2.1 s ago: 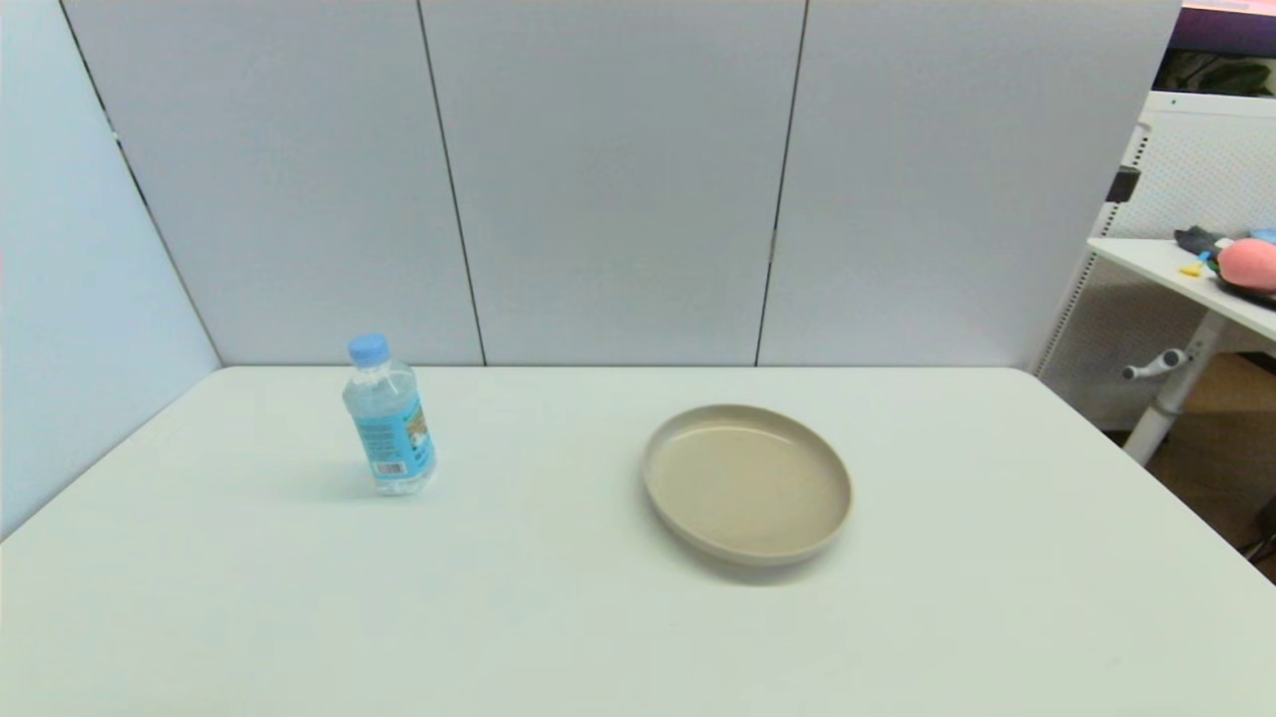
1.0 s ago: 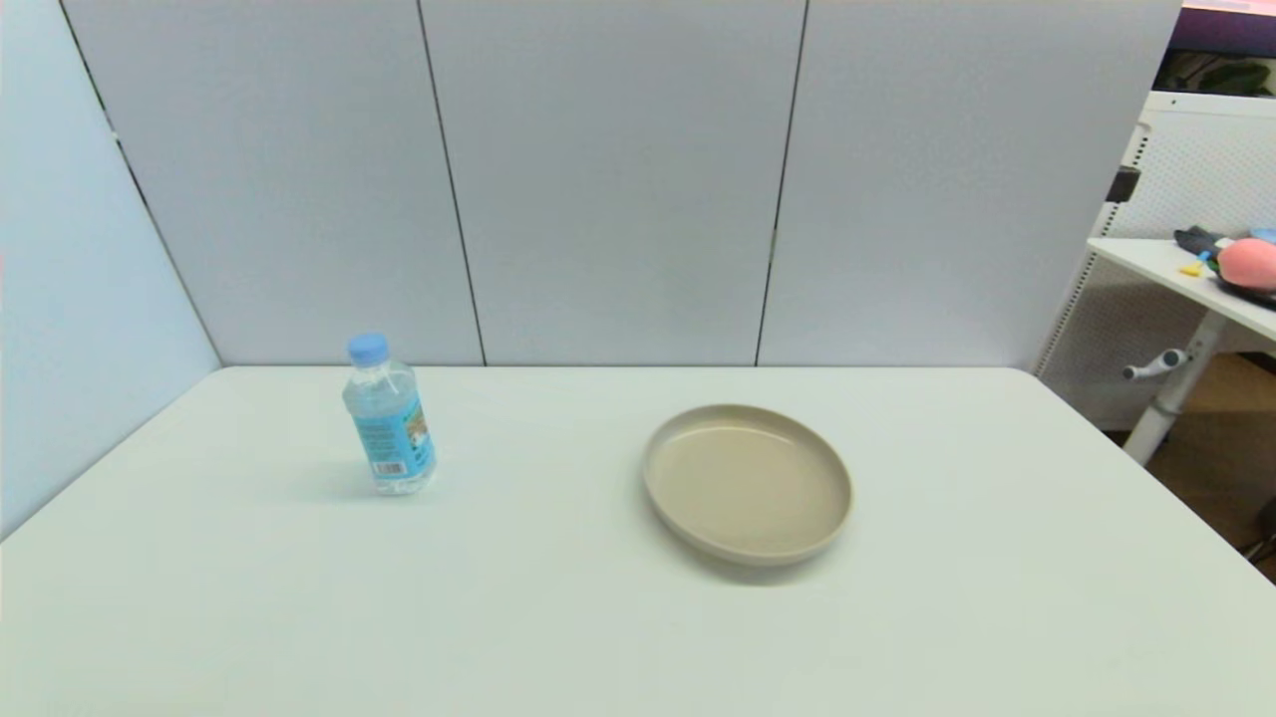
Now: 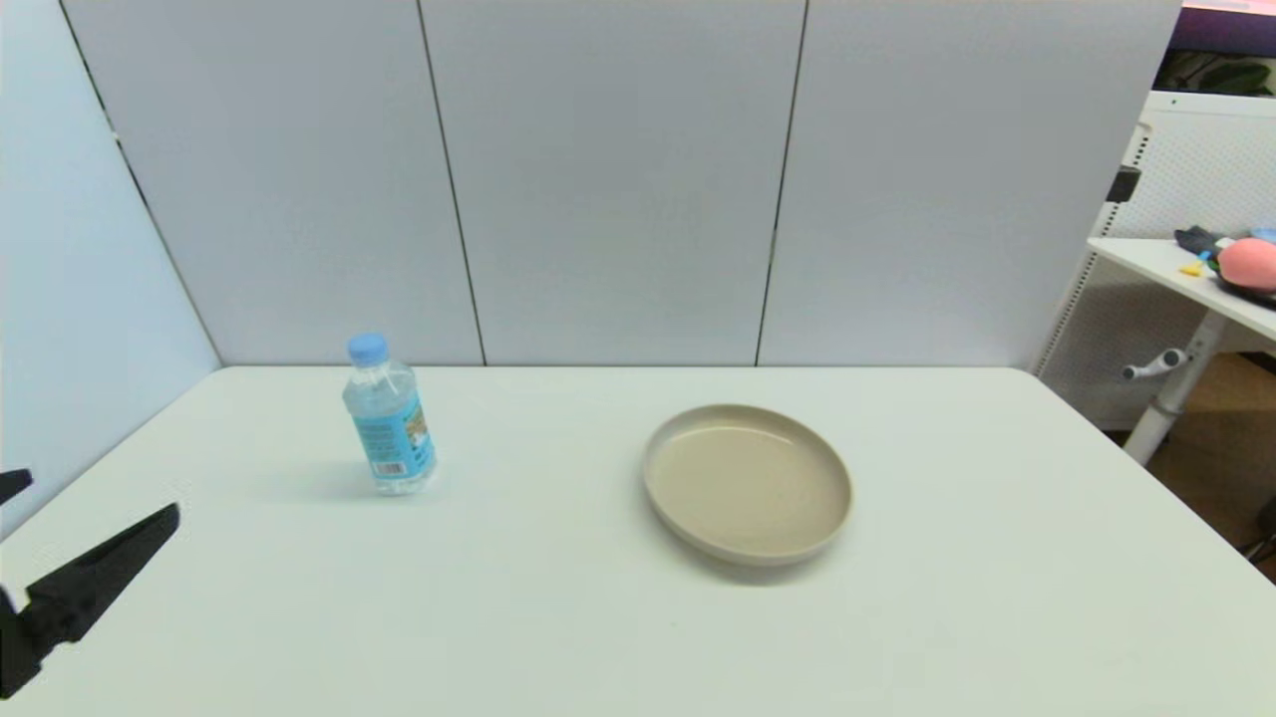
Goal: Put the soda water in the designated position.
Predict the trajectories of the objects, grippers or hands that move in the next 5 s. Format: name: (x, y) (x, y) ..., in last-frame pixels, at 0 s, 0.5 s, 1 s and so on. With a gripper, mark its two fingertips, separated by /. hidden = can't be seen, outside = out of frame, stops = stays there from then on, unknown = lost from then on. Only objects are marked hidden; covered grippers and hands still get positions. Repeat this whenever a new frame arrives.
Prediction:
robot's left gripper: outside/(171, 519) (217, 443)/(331, 470) (286, 422)/(384, 444) (324, 422)/(413, 436) (325, 402)/(416, 408) (337, 390)/(425, 391) (352, 399)/(437, 399) (352, 400)/(437, 400) (373, 401)/(417, 401) (376, 401)/(416, 401) (371, 377)/(412, 378)

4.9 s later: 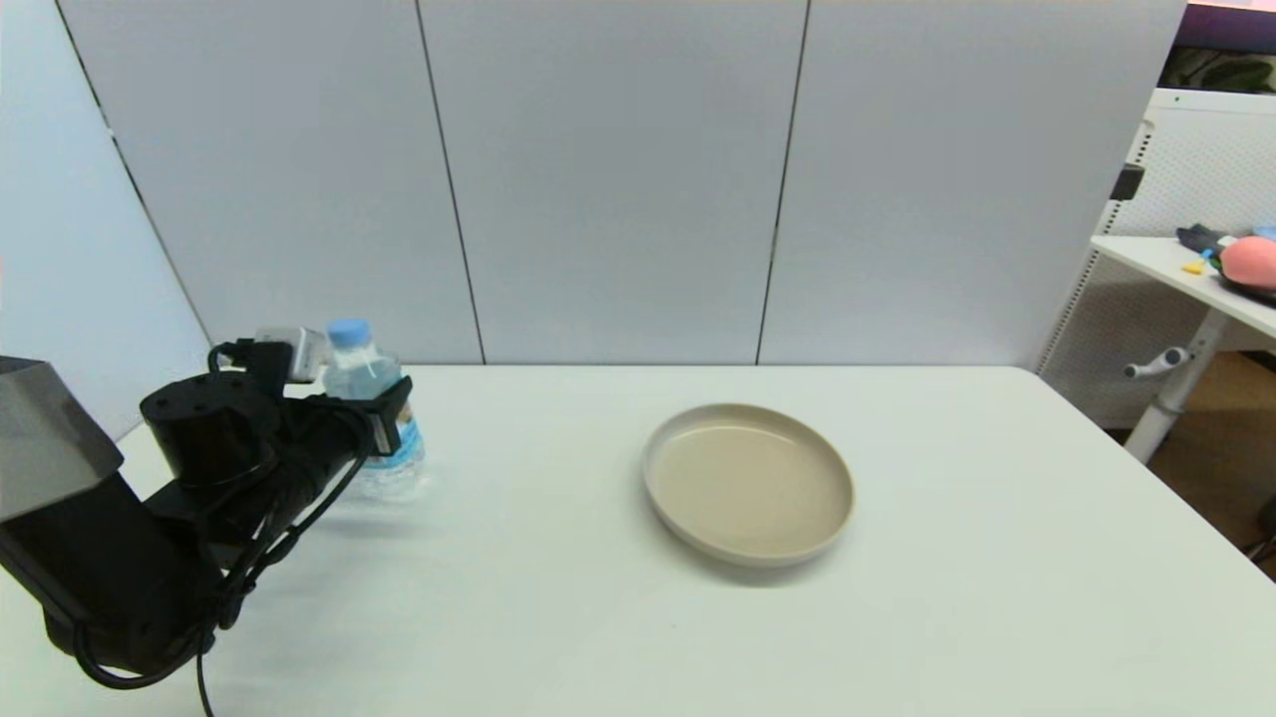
clear water bottle with blue cap and label: (375, 406) (388, 389) (470, 398) (586, 441) (701, 484) (749, 510) (773, 530) (795, 548) (795, 553) stops
robot's left gripper: (371, 381)/(412, 382) (380, 363)/(422, 367) (482, 367)/(523, 382) (634, 411)/(677, 441) (725, 448)/(776, 490) (807, 484)/(862, 533) (814, 507)/(868, 555) (815, 513)/(868, 560) (814, 514)/(866, 562) (813, 514)/(867, 562) (798, 500)/(886, 579)

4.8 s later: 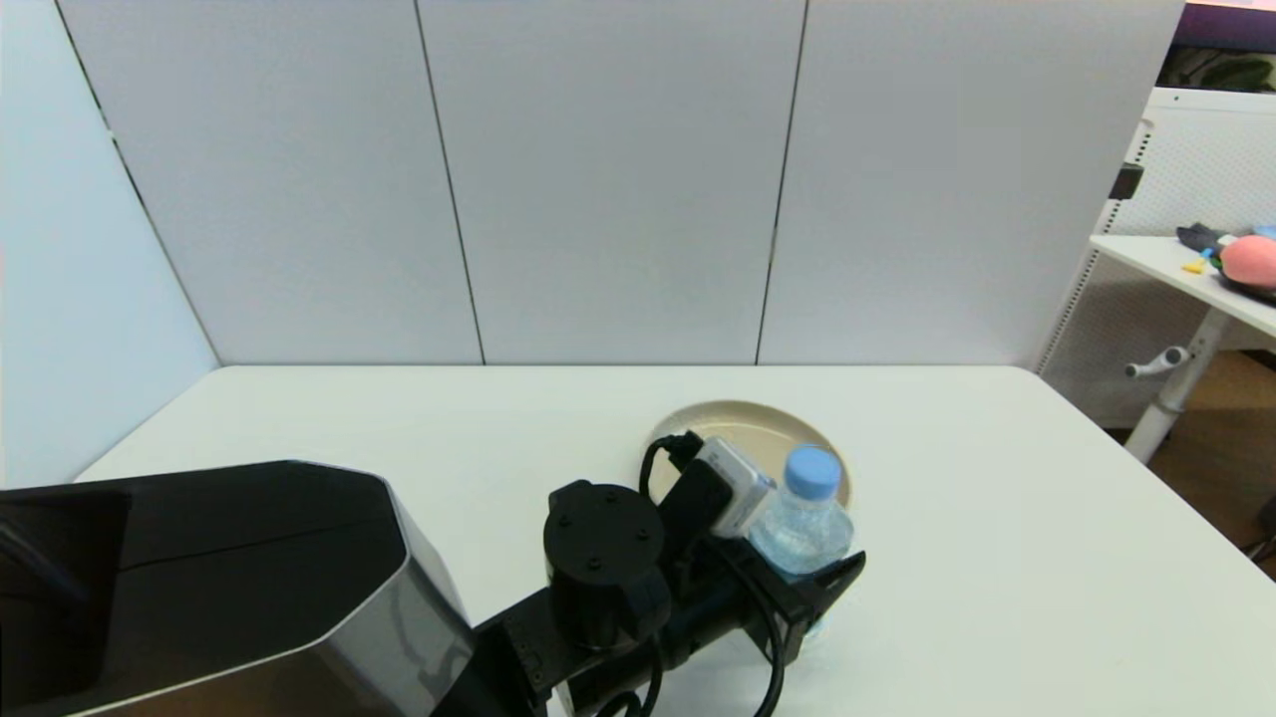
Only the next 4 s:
robot's left gripper: (803, 504)/(880, 574) (788, 492)/(889, 586) (618, 477)/(727, 591) (239, 442)/(353, 497) outside/(114, 578) outside outside stops

